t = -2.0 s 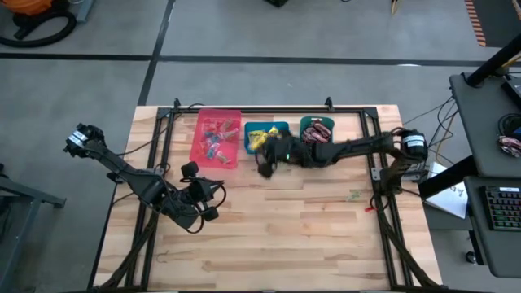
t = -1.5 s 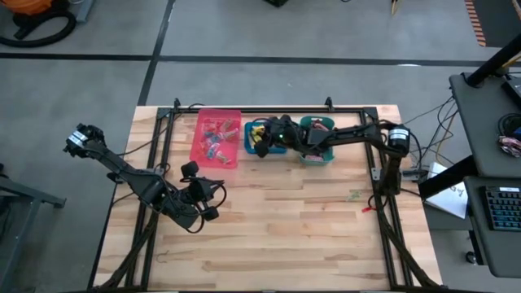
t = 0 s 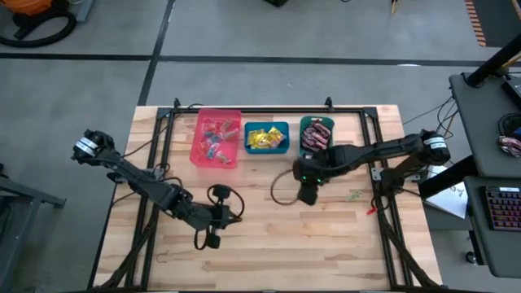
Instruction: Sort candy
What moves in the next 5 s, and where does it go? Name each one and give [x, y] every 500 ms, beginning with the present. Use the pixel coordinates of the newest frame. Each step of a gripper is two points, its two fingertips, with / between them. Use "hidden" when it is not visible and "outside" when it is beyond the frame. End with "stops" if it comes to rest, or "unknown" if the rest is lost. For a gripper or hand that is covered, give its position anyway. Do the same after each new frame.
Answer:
green candy in clear wrapper: [354, 195] hidden hidden hidden hidden hidden [253, 169] [240, 161] [227, 152] [221, 148] [221, 148]
robot's left gripper: [241, 219]/[241, 219] [246, 204]/[246, 204] [247, 199]/[247, 199] [248, 196]/[248, 196] [240, 192]/[240, 192] [229, 184]/[229, 184] [217, 173]/[217, 173] stops
robot's right gripper: [303, 187]/[307, 179] [335, 201]/[339, 193] [359, 201]/[362, 193] [351, 200]/[352, 196] [344, 202]/[344, 202] [278, 195]/[278, 195] [245, 167]/[245, 167] [230, 156]/[230, 156] [228, 150]/[230, 147] [228, 157]/[229, 150] [254, 163]/[254, 157]

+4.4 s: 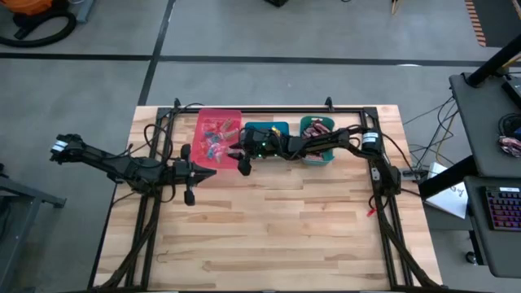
robot's left gripper: [216, 172]/[216, 172] [216, 172]/[216, 172] [208, 166]/[208, 166] [200, 165]/[200, 165] [205, 170]/[205, 170] [205, 171]/[205, 171] [207, 172]/[207, 172] stops
robot's right gripper: [228, 154]/[230, 147] [246, 163]/[246, 157] [287, 159]/[287, 153] [316, 158]/[316, 154] [328, 161]/[328, 158] [328, 163]/[328, 161] [325, 165]/[325, 164] stops

